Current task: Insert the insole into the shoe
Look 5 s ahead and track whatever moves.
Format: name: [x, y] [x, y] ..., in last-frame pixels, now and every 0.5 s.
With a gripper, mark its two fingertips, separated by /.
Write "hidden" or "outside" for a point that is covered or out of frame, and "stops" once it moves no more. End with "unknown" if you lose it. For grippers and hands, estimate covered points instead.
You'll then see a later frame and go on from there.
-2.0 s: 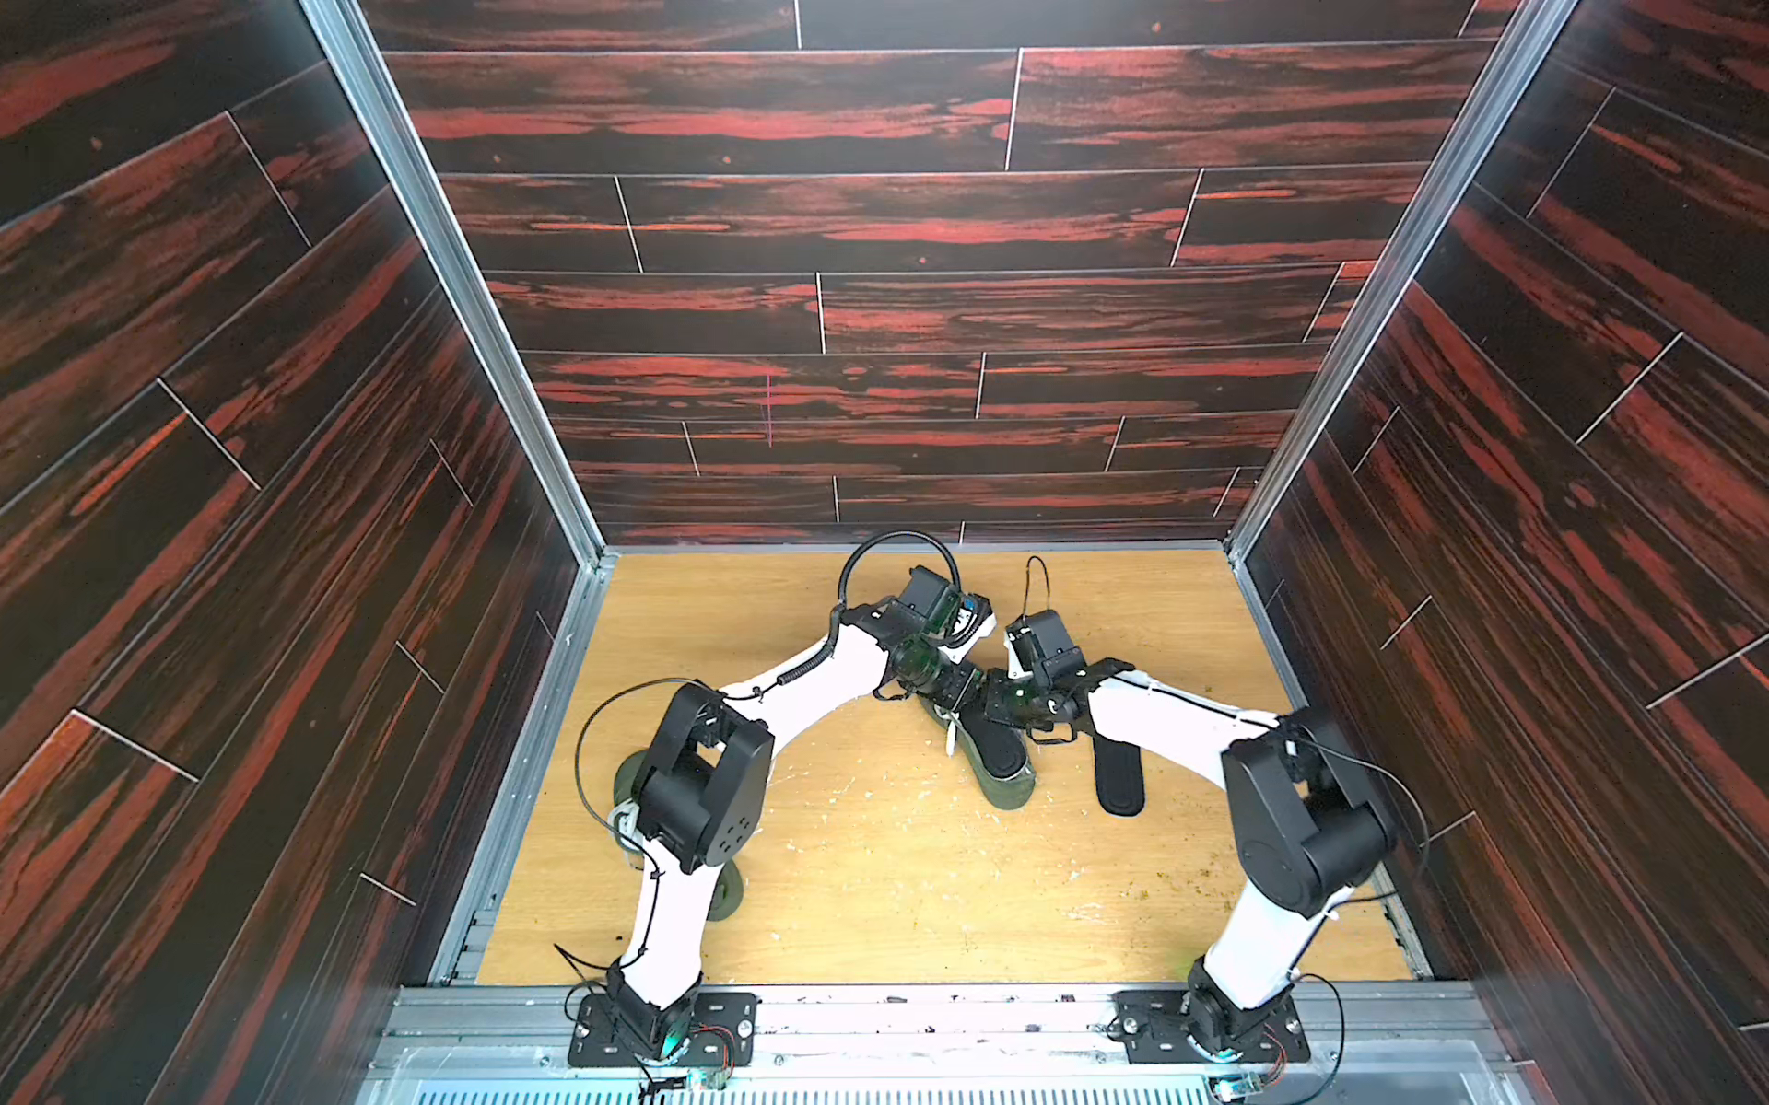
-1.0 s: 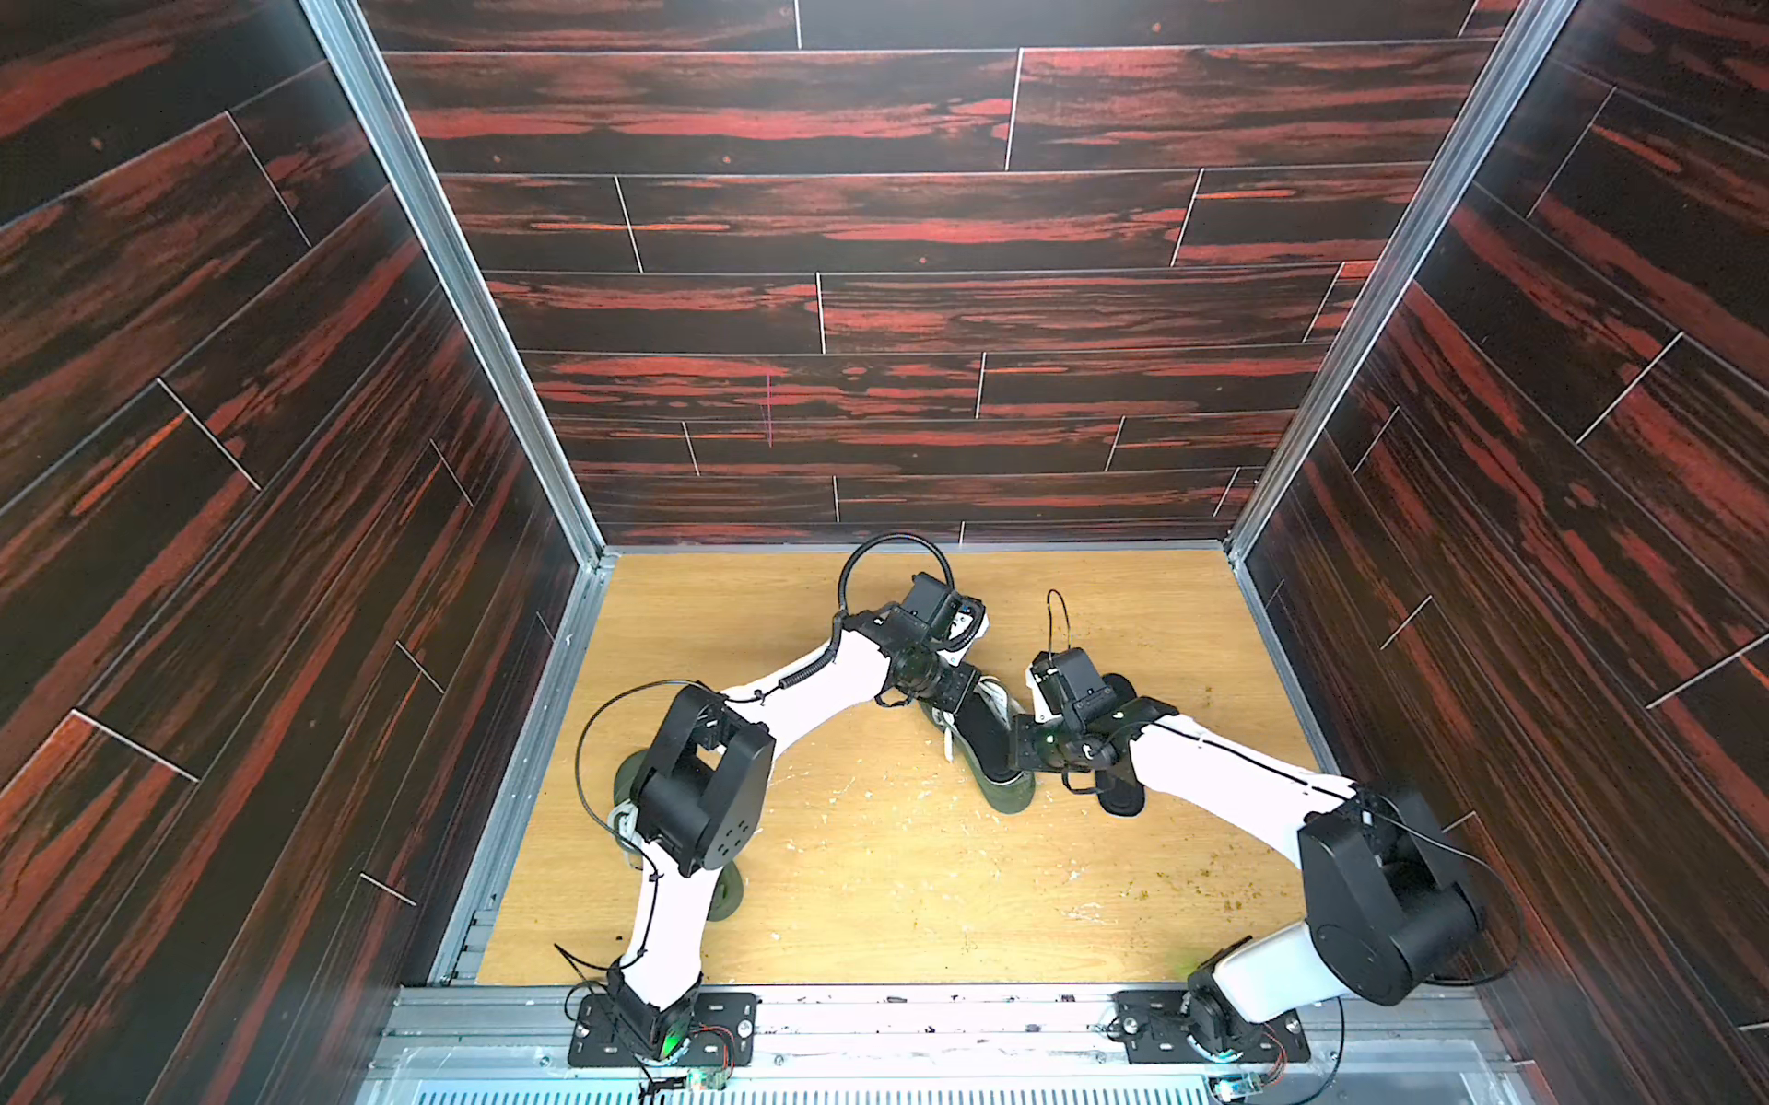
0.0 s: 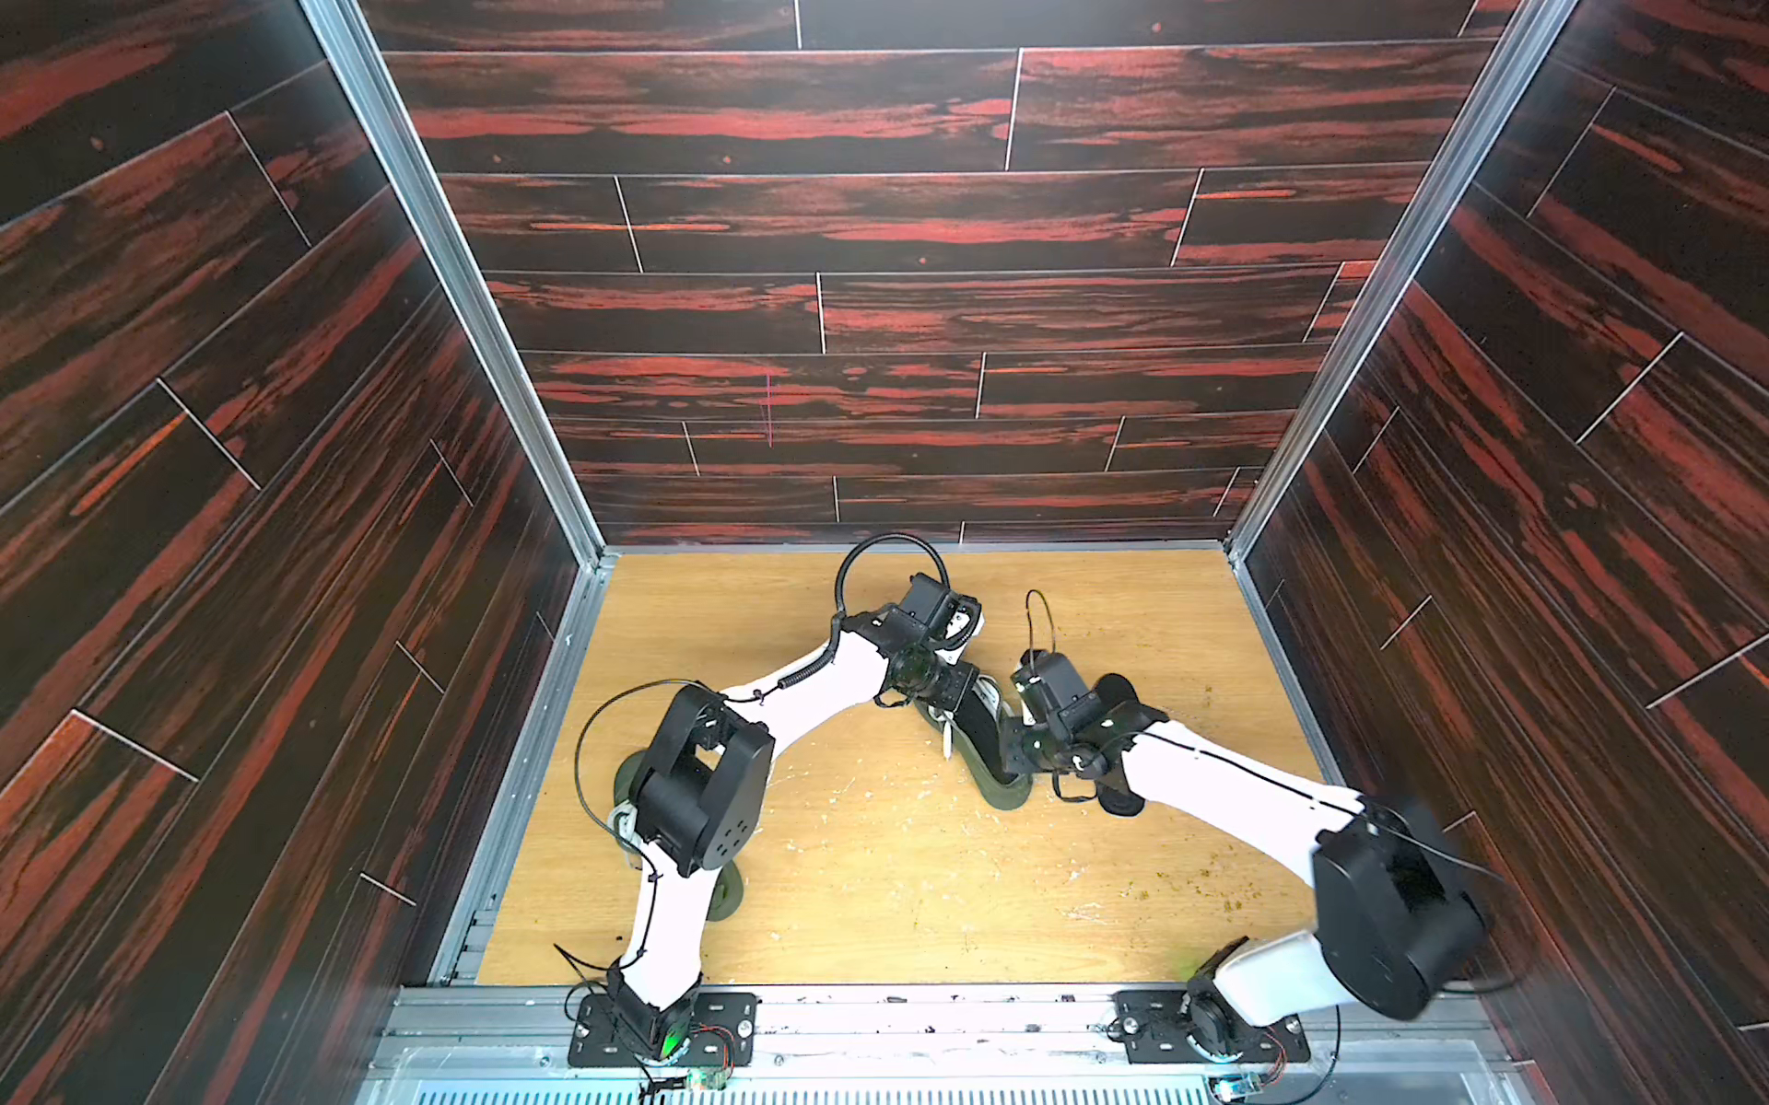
olive green shoe with white laces: [973, 738] [973, 738] [973, 738] [972, 734] [970, 729] [975, 714] [1009, 663] [1026, 630] stops
black insole: [973, 727] [973, 727] [973, 727] [973, 724] [973, 721] [978, 706] [1011, 661] [1026, 627] stops
left gripper: [945, 707]/[962, 693] [945, 707]/[962, 693] [945, 707]/[962, 693] [945, 703]/[962, 690] [945, 696]/[962, 682] [935, 684]/[956, 673] [852, 659]/[879, 654] [835, 672]/[862, 666] [814, 677]/[842, 671] [753, 764]/[782, 751] [707, 862]/[746, 840]
right gripper: [1003, 738]/[1006, 765] [990, 746]/[998, 771] [1000, 757]/[1009, 779] [1001, 750]/[1009, 772] [998, 738]/[1006, 760] [998, 729]/[1007, 751] [1020, 687]/[1031, 706] [1037, 642]/[1050, 659] [1039, 631]/[1048, 652] [976, 650]/[985, 678] [940, 689]/[956, 720]

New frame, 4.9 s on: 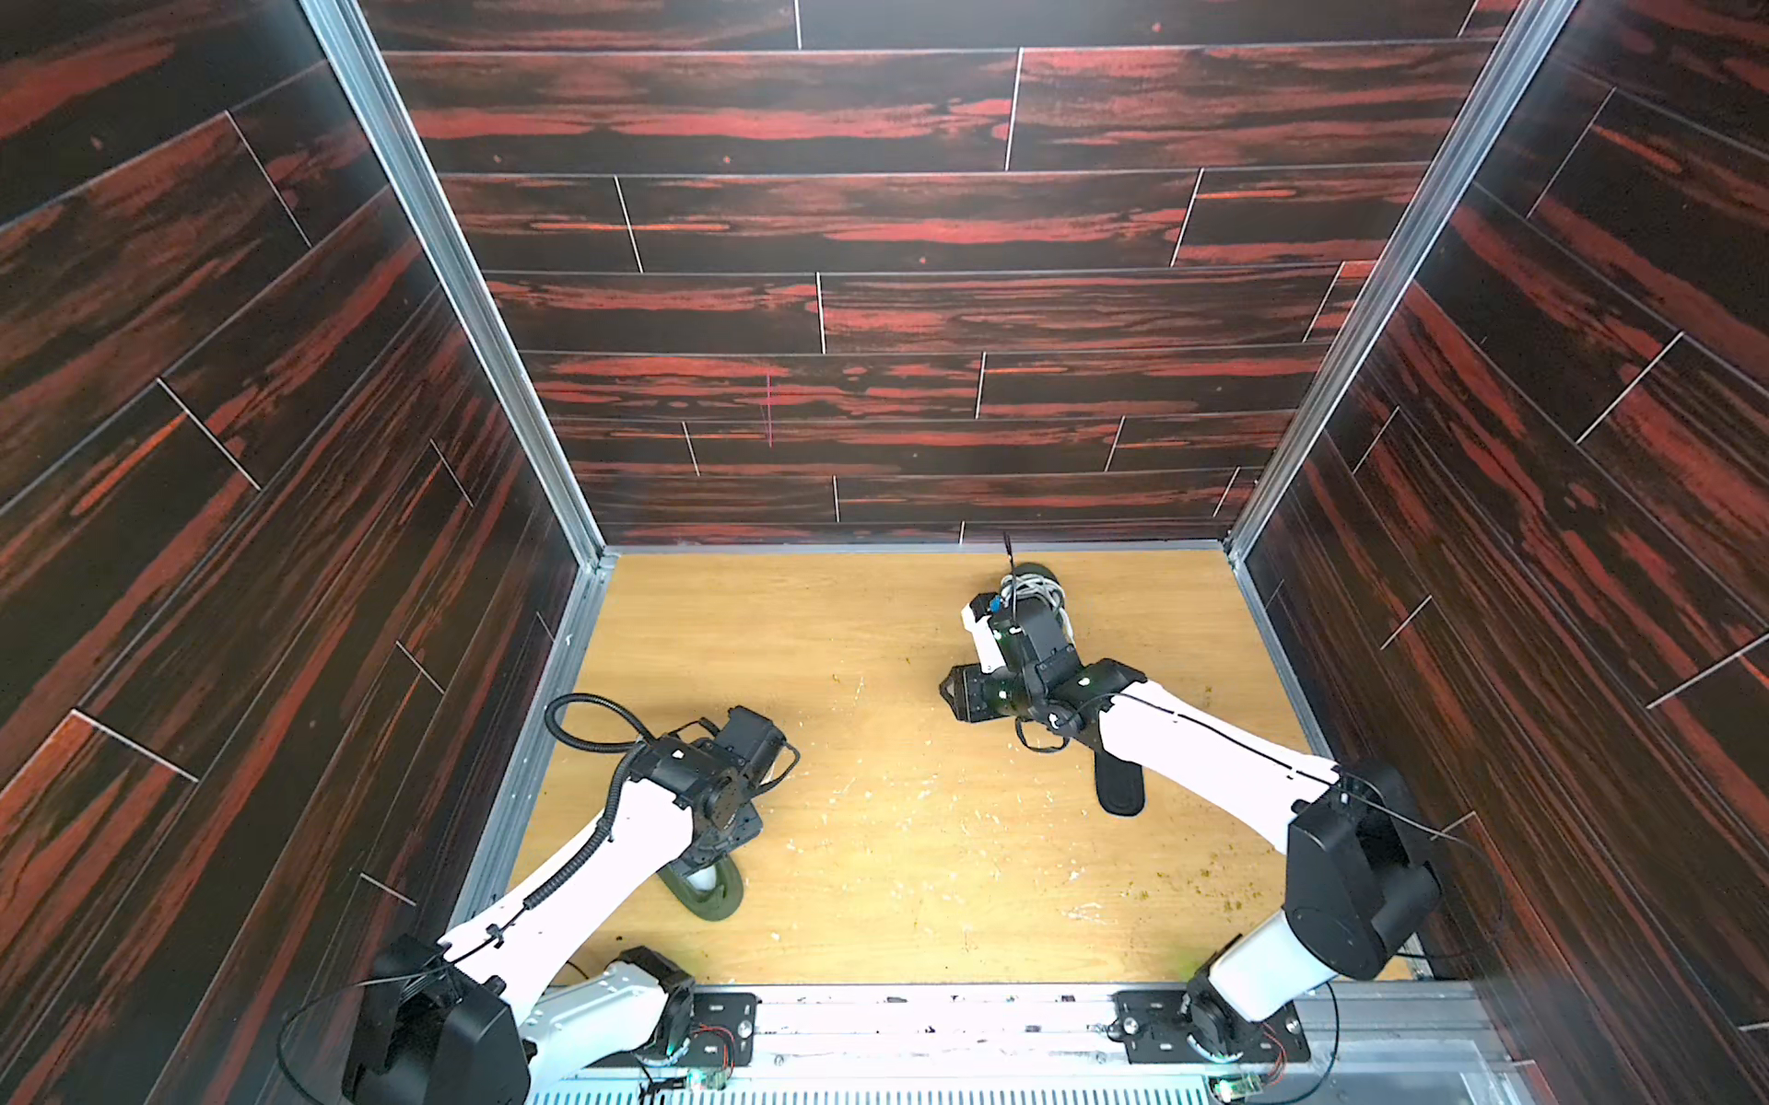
olive green shoe with white laces: [680, 837] [680, 837] [680, 837] [680, 837] [696, 818] [775, 762] [843, 722] stops
left gripper: [708, 862]/[746, 840] [705, 862]/[744, 840] [706, 865]/[744, 843] [708, 867]/[744, 845] [729, 851]/[756, 835] [806, 785]/[829, 770] [876, 745]/[898, 732] [869, 737]/[896, 725] [810, 756]/[843, 741] [821, 753]/[852, 734] [823, 764]/[854, 744]
right gripper: [940, 688]/[956, 718] [940, 699]/[956, 729] [938, 699]/[956, 731] [937, 699]/[956, 732] [940, 693]/[957, 725] [956, 689]/[971, 720] [979, 693]/[993, 723] [947, 712]/[963, 741] [892, 710]/[907, 743] [869, 710]/[885, 742] [875, 707]/[889, 738]

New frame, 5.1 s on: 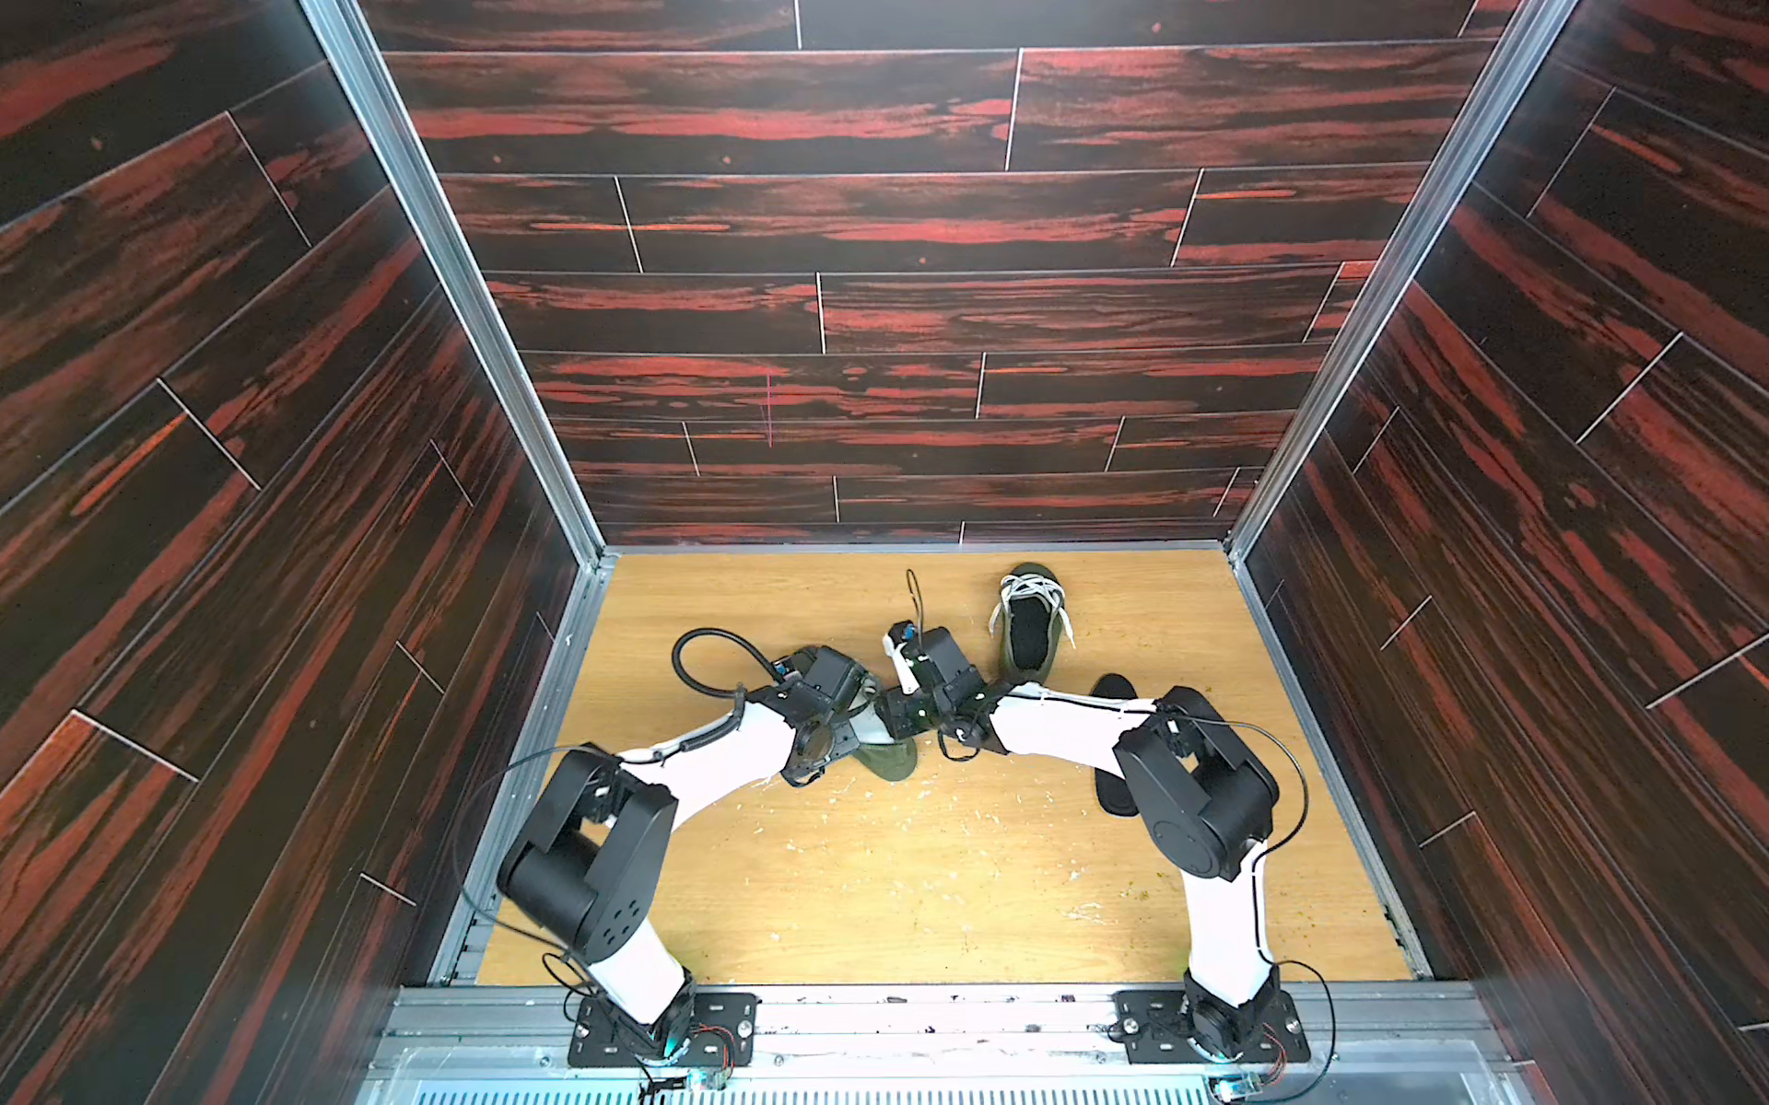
left gripper: [824, 765]/[854, 746] [824, 765]/[854, 746] [824, 765]/[857, 746] [842, 755]/[873, 733] [853, 749]/[881, 727] [844, 756]/[874, 737] [838, 757]/[871, 740] [835, 757]/[868, 743] [824, 752]/[863, 743] [826, 733]/[860, 729] [844, 729]/[872, 729]
right gripper: [876, 707]/[890, 738] [884, 704]/[898, 735] [879, 702]/[893, 729] [879, 699]/[893, 727] [881, 699]/[895, 724] [887, 691]/[901, 719] [890, 696]/[904, 723] [890, 699]/[904, 726] [885, 704]/[901, 732] [894, 702]/[908, 732] [911, 709]/[927, 737]

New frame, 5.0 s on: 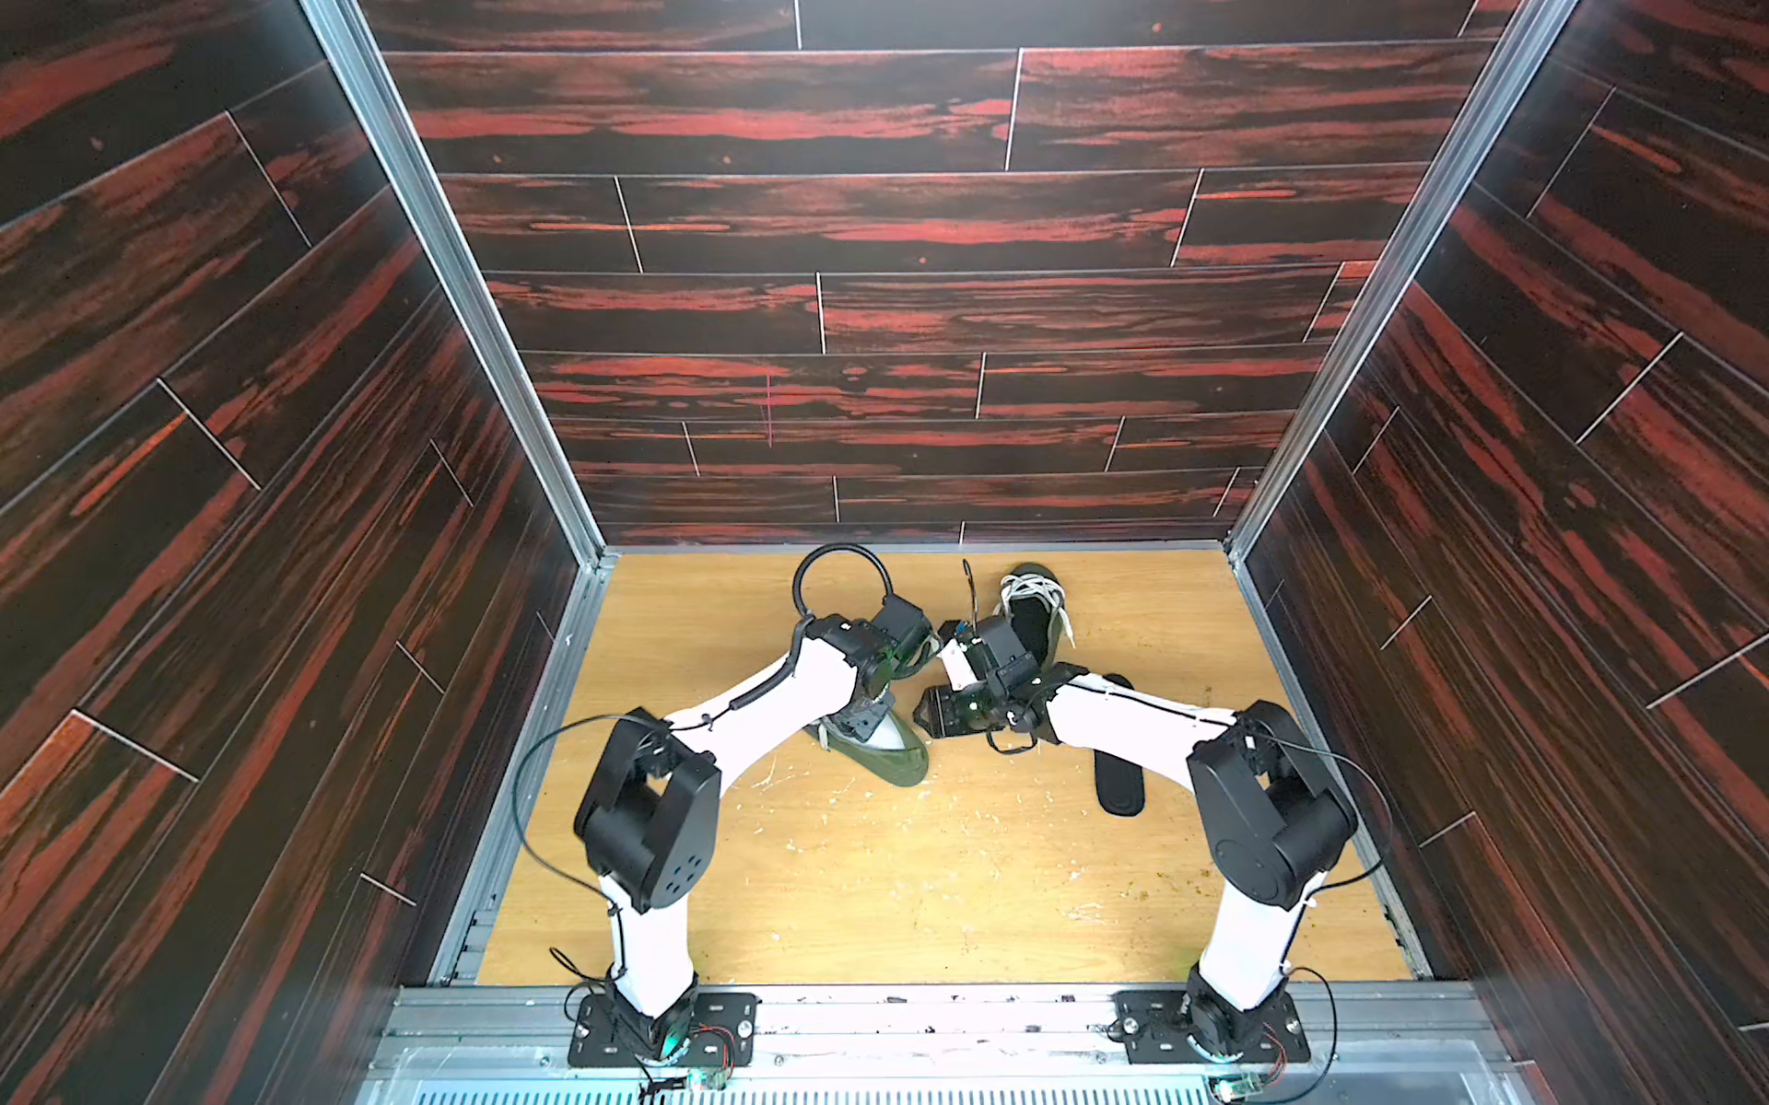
left gripper: [846, 729]/[874, 729] [848, 724]/[876, 722] [835, 706]/[858, 703] [828, 700]/[850, 697] [830, 706]/[854, 701] [844, 714]/[869, 709] stops
right gripper: [912, 710]/[929, 738] [917, 710]/[934, 738] [913, 717]/[930, 744] [895, 712]/[909, 738] [906, 715]/[920, 738] [928, 711]/[940, 735] [917, 714]/[930, 737] [923, 713]/[935, 738] [948, 713]/[957, 735] [958, 719]/[966, 741] [957, 725]/[967, 748]

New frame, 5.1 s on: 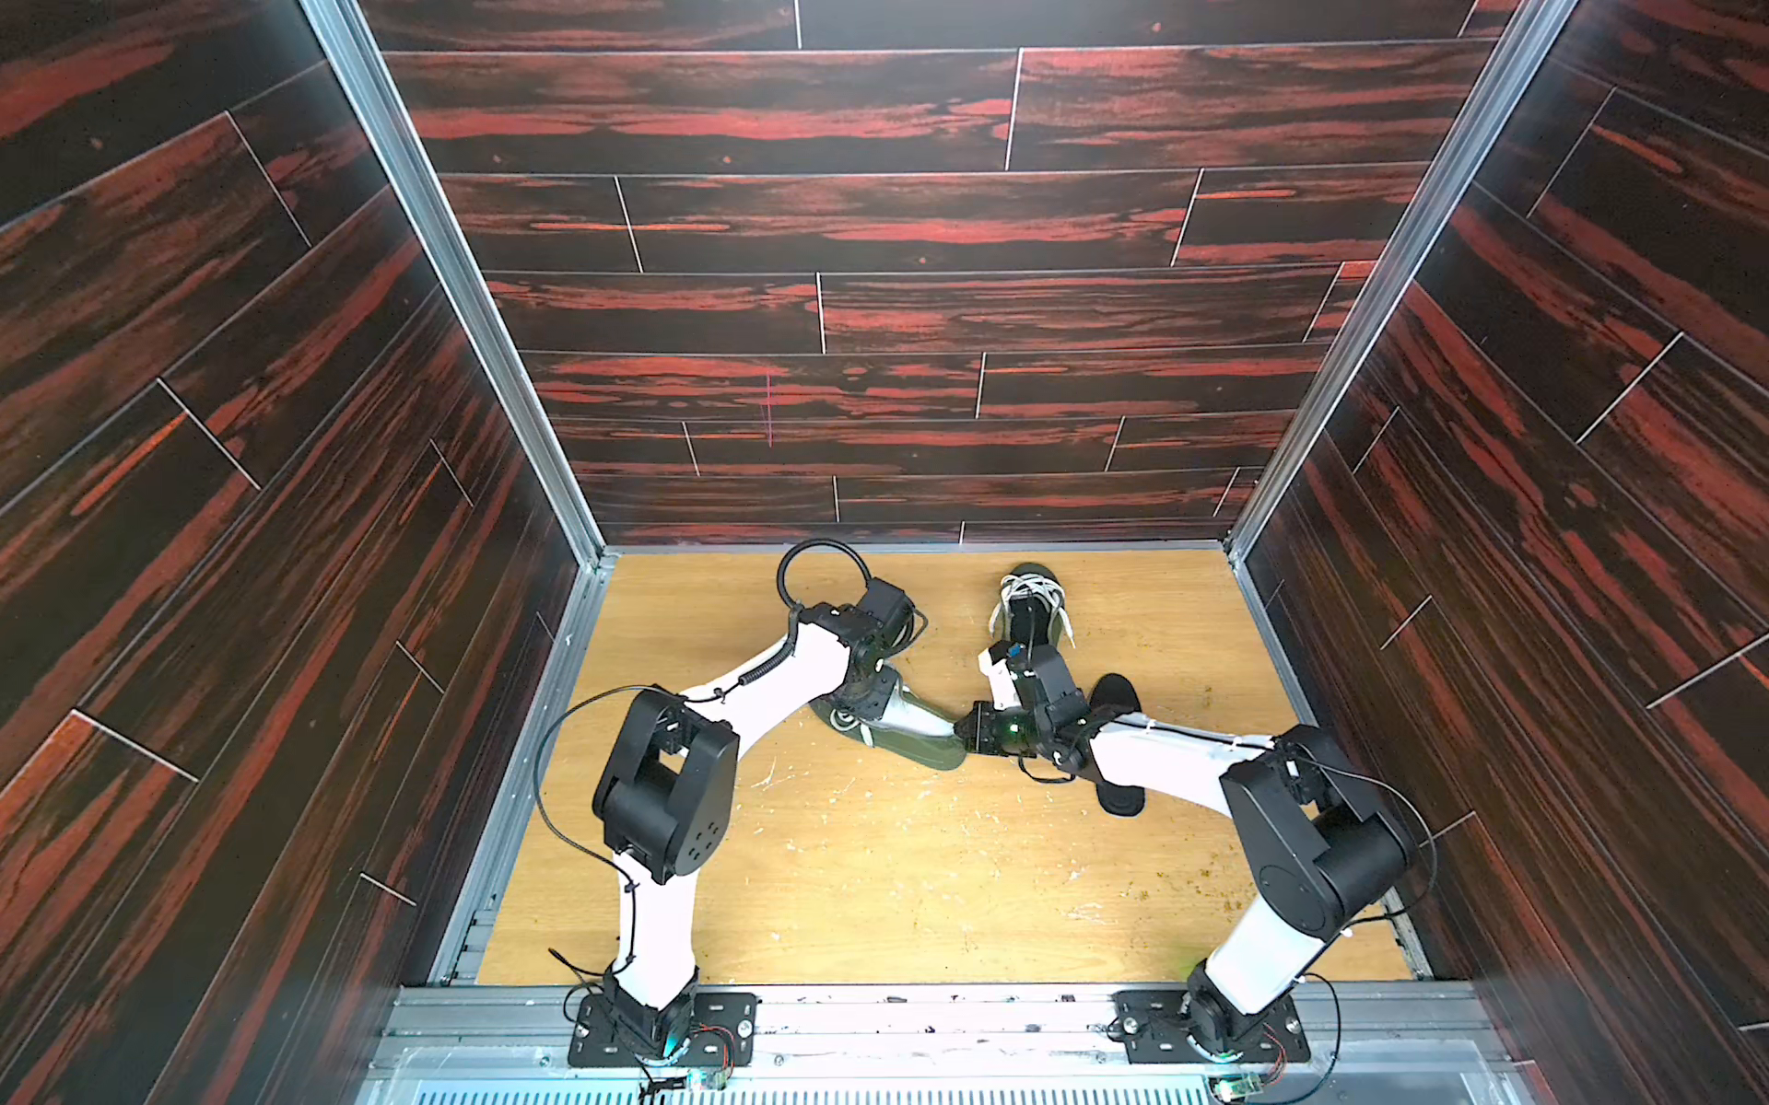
black insole: [1117, 743] [1117, 743] [1117, 743] [1117, 743] [1117, 743] [1112, 733] [1074, 704] [990, 715] [946, 726] [934, 721] [923, 710]
left gripper: [854, 715]/[879, 713] [854, 715]/[879, 713] [860, 707]/[890, 707] [862, 698]/[893, 699] [865, 688]/[895, 691] [869, 675]/[899, 678] [886, 657]/[915, 660] [899, 672]/[923, 663] [888, 688]/[907, 675] [876, 691]/[895, 677] [868, 688]/[887, 674]
right gripper: [956, 727]/[967, 749] [956, 727]/[967, 749] [981, 718]/[998, 746] [1055, 732]/[1067, 758] [1128, 746]/[1136, 771] [1121, 737]/[1128, 759] [1100, 717]/[1103, 736] [1034, 734]/[1043, 753] [997, 740]/[1008, 757] [978, 727]/[992, 746] [973, 721]/[987, 740]

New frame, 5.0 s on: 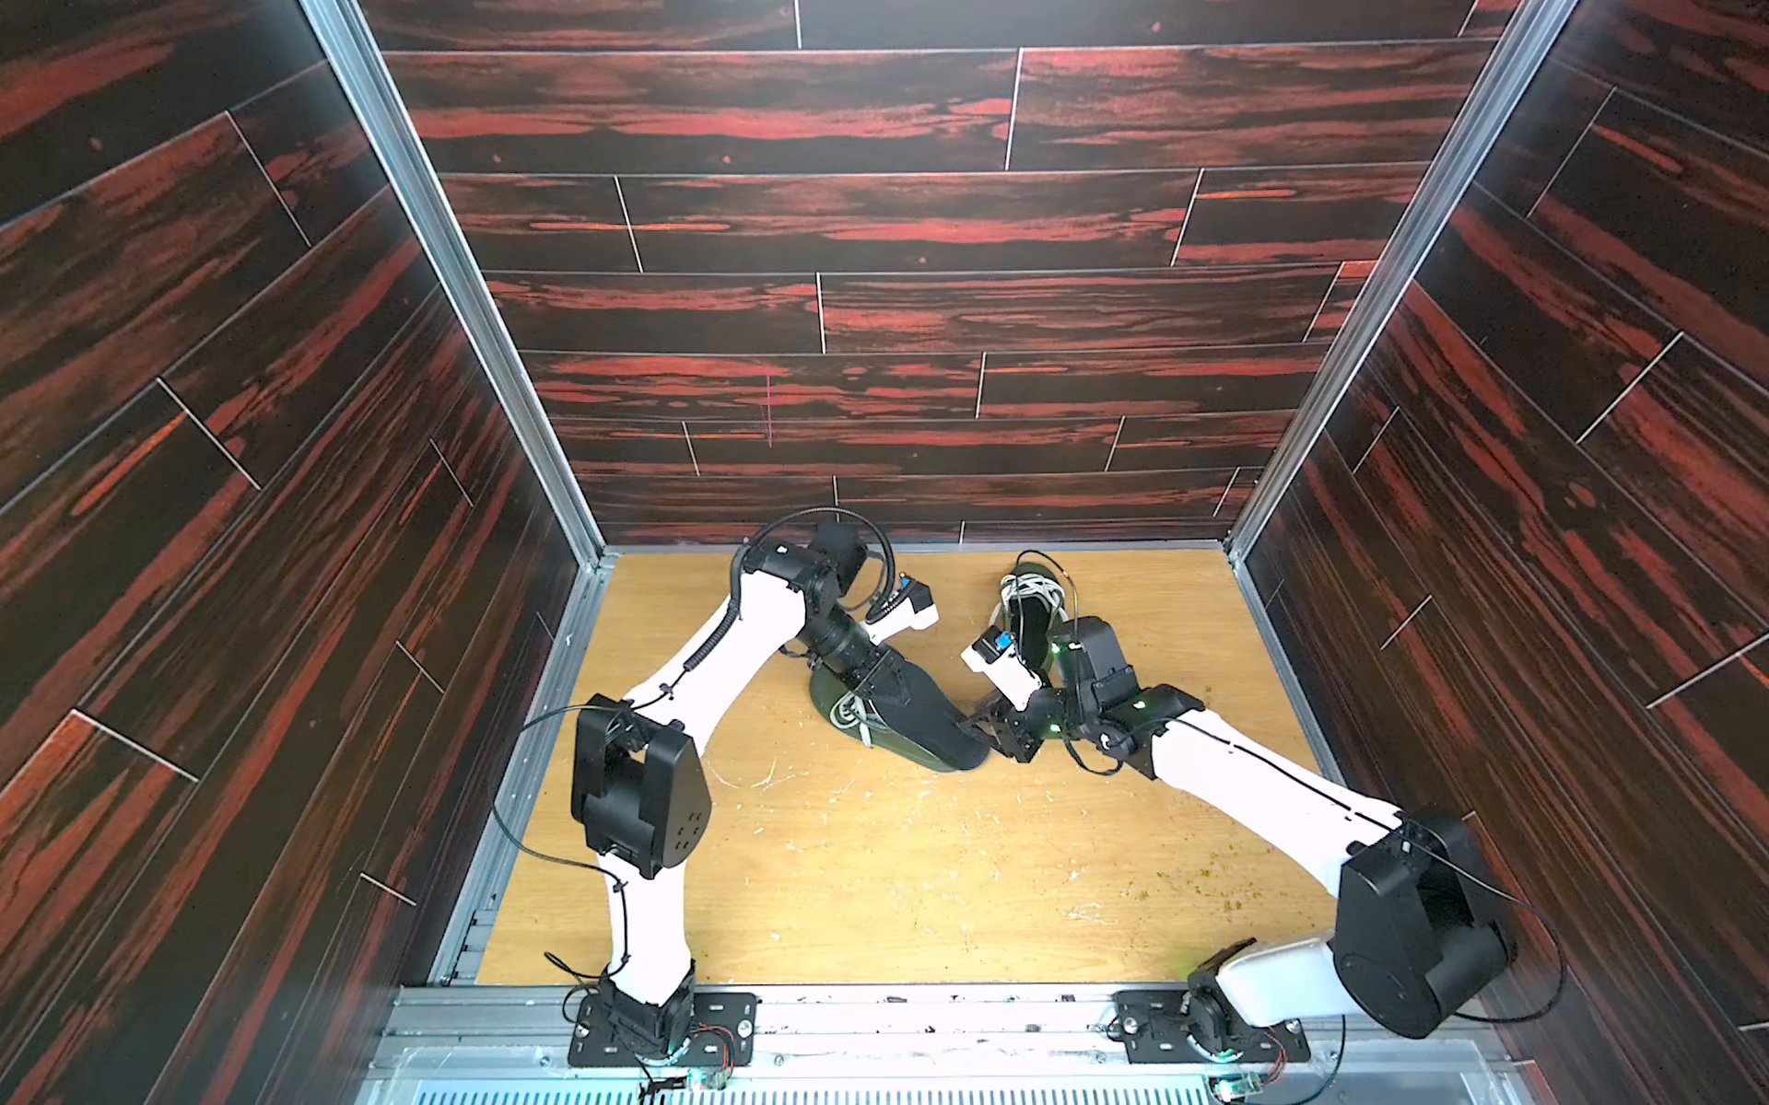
black insole: [923, 710] [920, 709] [918, 707] [918, 704] [924, 704] [946, 711] [975, 723] [1003, 735] [1006, 740] stops
left gripper: [868, 688]/[887, 674] [868, 685]/[887, 671] [868, 682]/[887, 669] [865, 682]/[884, 669] [865, 681]/[884, 667] [863, 687]/[885, 674] [860, 698]/[886, 688] [857, 710]/[887, 702] [872, 720]/[900, 714] stops
right gripper: [973, 721]/[987, 740] [959, 733]/[973, 751] [945, 746]/[959, 762] [947, 740]/[960, 757] [956, 740]/[970, 757] [969, 740]/[983, 757] [981, 740]/[994, 757] [992, 740]/[1006, 757] stops

